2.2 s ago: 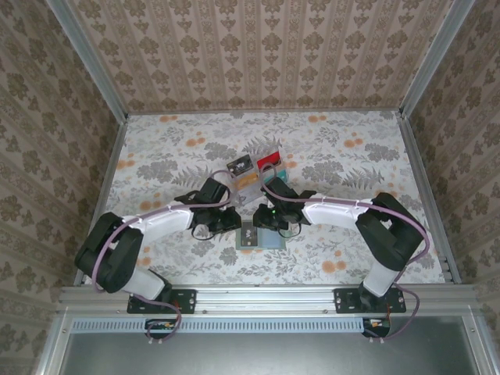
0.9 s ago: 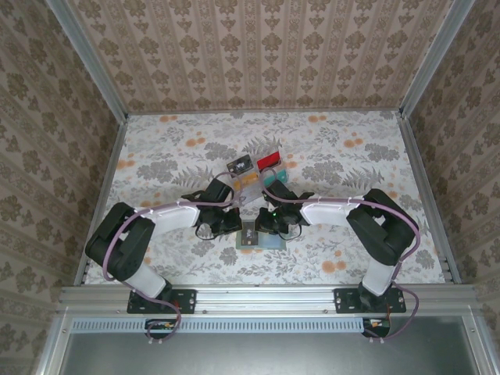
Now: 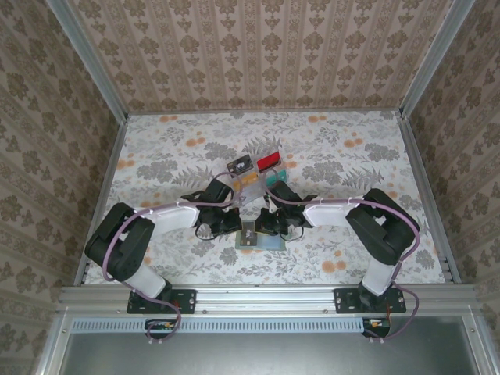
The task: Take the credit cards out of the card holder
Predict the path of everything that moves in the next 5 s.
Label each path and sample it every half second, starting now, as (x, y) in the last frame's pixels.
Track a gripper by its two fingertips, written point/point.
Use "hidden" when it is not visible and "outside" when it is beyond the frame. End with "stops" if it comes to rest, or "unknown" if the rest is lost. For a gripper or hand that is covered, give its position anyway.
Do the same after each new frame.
black credit card: (248, 234) (255, 231) (262, 227) (259, 231) (262, 229) (267, 219) (263, 197) (264, 187) (259, 187) (241, 157) (242, 155)
robot's left gripper: (239, 229)/(239, 229) (237, 228)/(238, 228) (236, 217)/(240, 216) (254, 219)/(255, 219) (255, 224)/(255, 224) (245, 212)/(255, 209) (250, 197)/(262, 191) (260, 186)/(262, 185) (254, 186)/(254, 186) (235, 159)/(235, 159) (236, 156)/(236, 156)
robot's right gripper: (255, 231)/(257, 231) (264, 227)/(264, 227) (268, 221)/(269, 222) (265, 226)/(265, 227) (268, 223)/(268, 224) (275, 214)/(275, 214) (272, 189)/(272, 189) (273, 182)/(273, 182) (275, 186)/(286, 196) (285, 193)/(305, 202) (287, 194)/(307, 203)

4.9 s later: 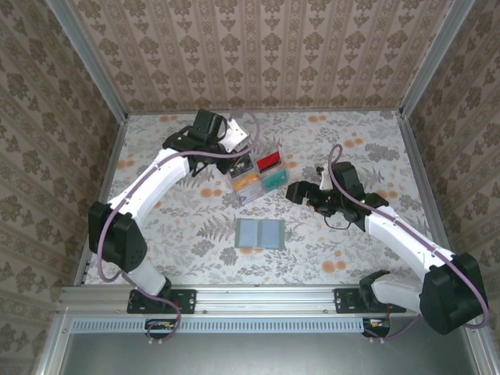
robot's left gripper: (236, 158)/(236, 158) (239, 156)/(239, 156) (235, 162)/(235, 162) (235, 164)/(237, 166) (227, 140)/(237, 151) (193, 156)/(220, 160) (191, 202)/(213, 196) (223, 218)/(230, 215) (235, 229)/(241, 227) (246, 229)/(246, 229) (252, 225)/(253, 225)
robot's right gripper: (287, 194)/(307, 203) (288, 195)/(307, 204) (288, 196)/(308, 206) (288, 196)/(307, 206) (288, 197)/(307, 206) (254, 212)/(277, 213) (253, 232)/(271, 230) (261, 232)/(273, 229) stops

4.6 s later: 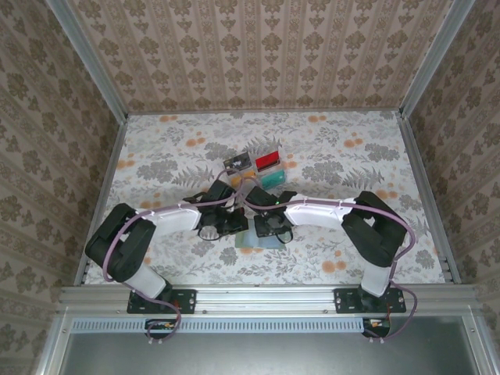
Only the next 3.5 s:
robot's left gripper: (247, 228)/(247, 228) (250, 225)/(253, 224) (201, 193)/(225, 186) (141, 176)/(171, 167) (132, 190)/(161, 184) (145, 183)/(172, 181) (149, 178)/(176, 177) (150, 178)/(177, 177)
robot's right gripper: (263, 230)/(272, 229) (264, 228)/(275, 227) (277, 182)/(304, 183) (338, 153)/(371, 159) (353, 173)/(383, 180) (342, 171)/(370, 174) (337, 173)/(364, 174) (336, 173)/(364, 174)

